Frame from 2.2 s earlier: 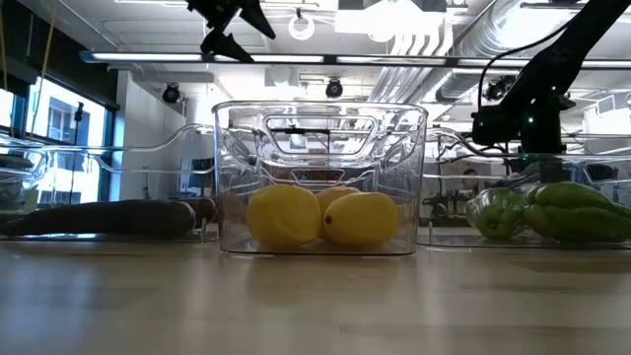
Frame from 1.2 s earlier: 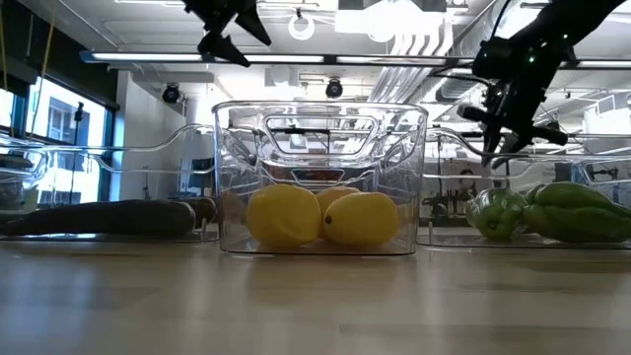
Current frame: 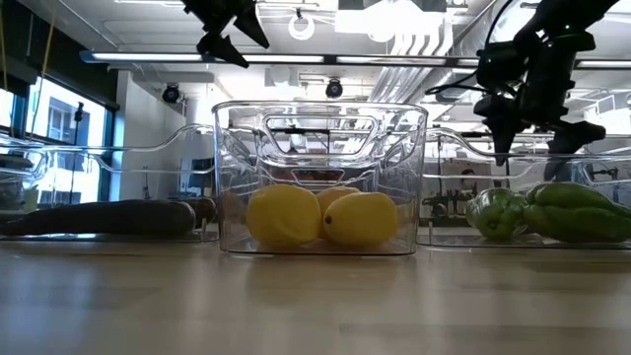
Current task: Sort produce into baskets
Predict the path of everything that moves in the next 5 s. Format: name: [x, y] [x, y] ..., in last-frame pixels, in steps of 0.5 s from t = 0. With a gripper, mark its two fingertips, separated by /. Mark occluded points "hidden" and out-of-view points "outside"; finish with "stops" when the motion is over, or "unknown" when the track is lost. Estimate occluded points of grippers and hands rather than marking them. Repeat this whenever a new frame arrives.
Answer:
robot's left gripper: [248, 65]/[266, 48] [247, 66]/[265, 50] [247, 66]/[264, 50] [247, 66]/[264, 50] [247, 66]/[264, 50] [247, 66]/[264, 50] [247, 66]/[264, 50] [251, 64]/[267, 44] [261, 29]/outside [262, 65]/[271, 25] [263, 55]/[271, 22]
robot's right gripper: [502, 167]/[548, 179] [504, 180]/[560, 189] [493, 185]/[548, 197] [497, 199]/[554, 206] [486, 218]/[541, 225] [476, 227]/[529, 235] [432, 183]/[461, 193] [327, 132]/[348, 154] [313, 109]/[332, 130] [366, 103]/[386, 120] [483, 53]/[514, 95]

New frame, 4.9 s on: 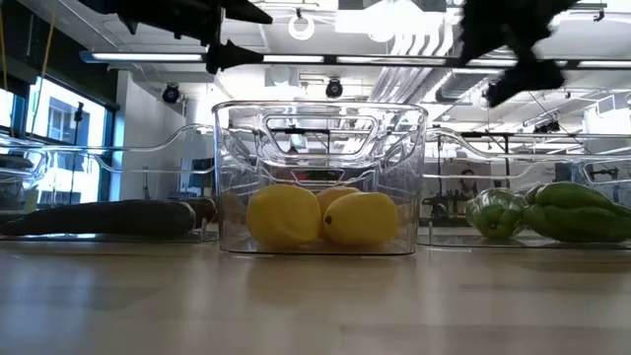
robot's left gripper: [263, 56]/[271, 22] [261, 57]/[270, 26] [262, 60]/[270, 29] [264, 69]/[274, 38] stops
robot's right gripper: [455, 73]/[484, 109] outside outside outside outside outside outside outside outside outside outside

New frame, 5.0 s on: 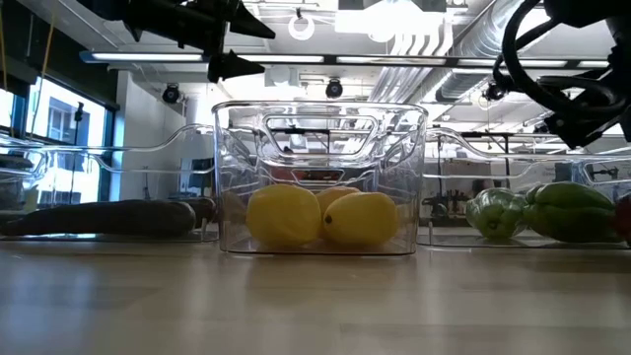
dark red round produce: [629, 217] [629, 216] hidden [375, 56] [329, 123] [328, 124] [317, 185] stops
robot's left gripper: [265, 68]/[274, 37] [265, 68]/[274, 37] [265, 68]/[274, 37] [264, 67]/[274, 34] outside outside outside outside [210, 35]/outside [189, 69]/[175, 17] [189, 64]/[170, 7]
robot's right gripper: outside outside outside [365, 47]/[384, 81] [311, 121]/[329, 141] [310, 121]/[326, 142] [320, 119]/[338, 144] [374, 70]/[388, 96] [406, 41]/[420, 71] outside/[430, 39] outside/[485, 10]

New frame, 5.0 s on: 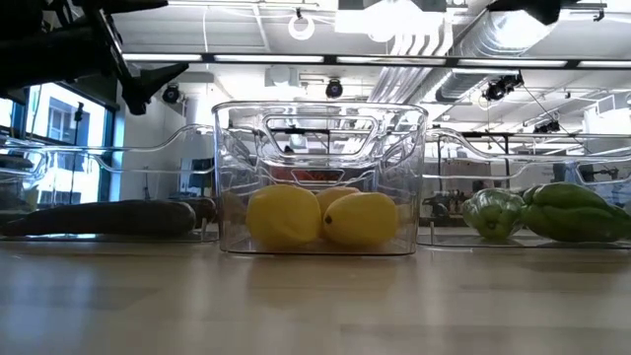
robot's left gripper: [189, 64]/[170, 7] [189, 68]/[171, 11] [189, 68]/[171, 11] [190, 71]/[172, 14] [169, 45]/outside [165, 36]/outside [167, 42]/outside [159, 34]/outside [160, 74]/[110, 49] [166, 91]/[131, 56] [166, 92]/[132, 57]
robot's right gripper: outside/[485, 10] outside/[490, 38] [519, 34]/[487, 87] [517, 64]/[490, 115] [520, 55]/[491, 107] [519, 55]/[491, 106] [514, 60]/[489, 110] stops

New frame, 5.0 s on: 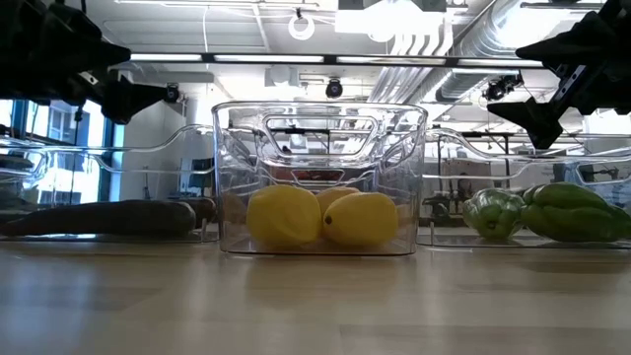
robot's right gripper: [514, 60]/[489, 111] [514, 60]/[489, 110] [527, 66]/[489, 94] stops

